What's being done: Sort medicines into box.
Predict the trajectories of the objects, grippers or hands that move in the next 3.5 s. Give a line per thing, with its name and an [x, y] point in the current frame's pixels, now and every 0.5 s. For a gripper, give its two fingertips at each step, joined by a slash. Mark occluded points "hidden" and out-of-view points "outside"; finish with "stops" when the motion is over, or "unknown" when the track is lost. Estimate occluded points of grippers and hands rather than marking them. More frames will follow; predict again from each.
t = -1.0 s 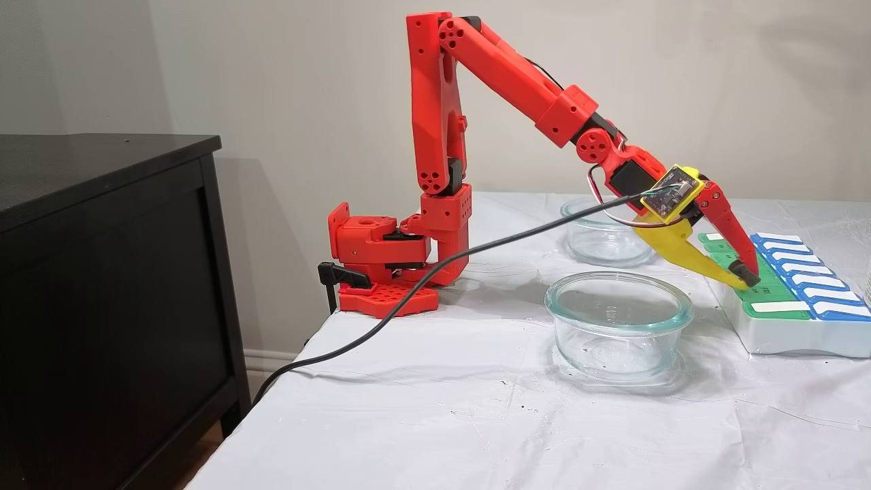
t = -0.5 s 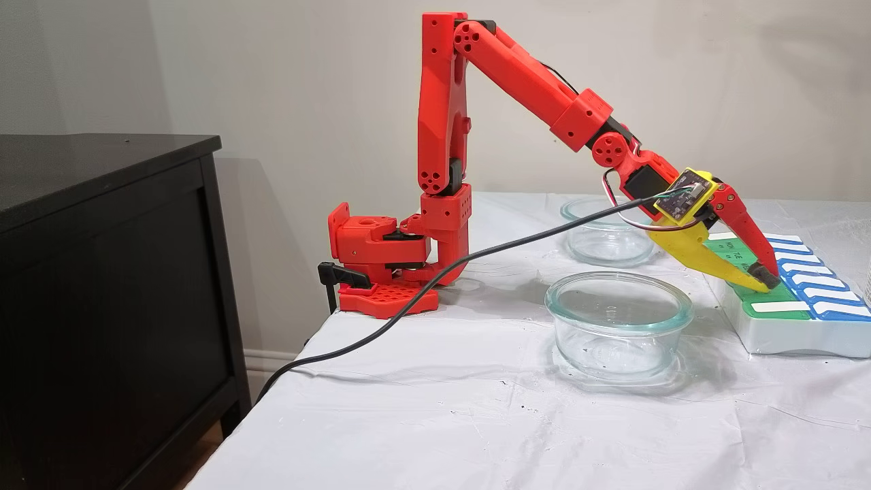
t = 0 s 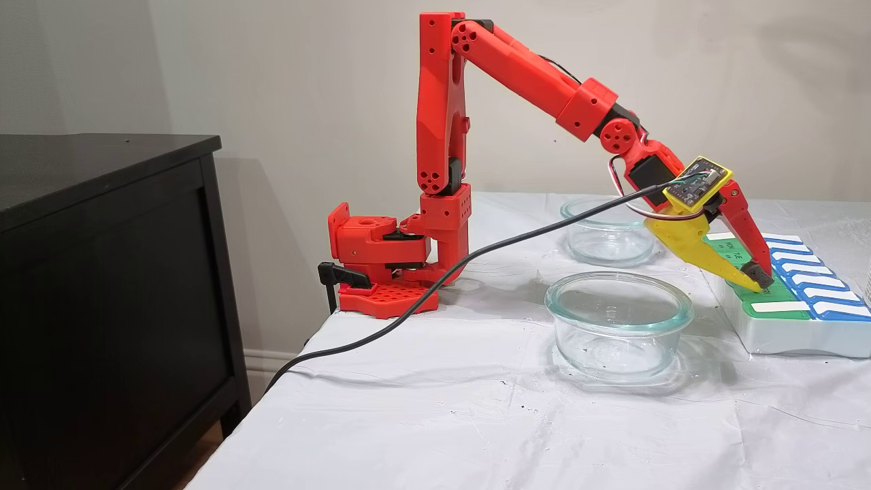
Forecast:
red and yellow gripper: [761, 291]/[769, 286] [747, 295]/[757, 290] [727, 288]/[736, 282] [644, 258]/[652, 252] [548, 282]/[558, 279] [531, 289]/[540, 286] stops

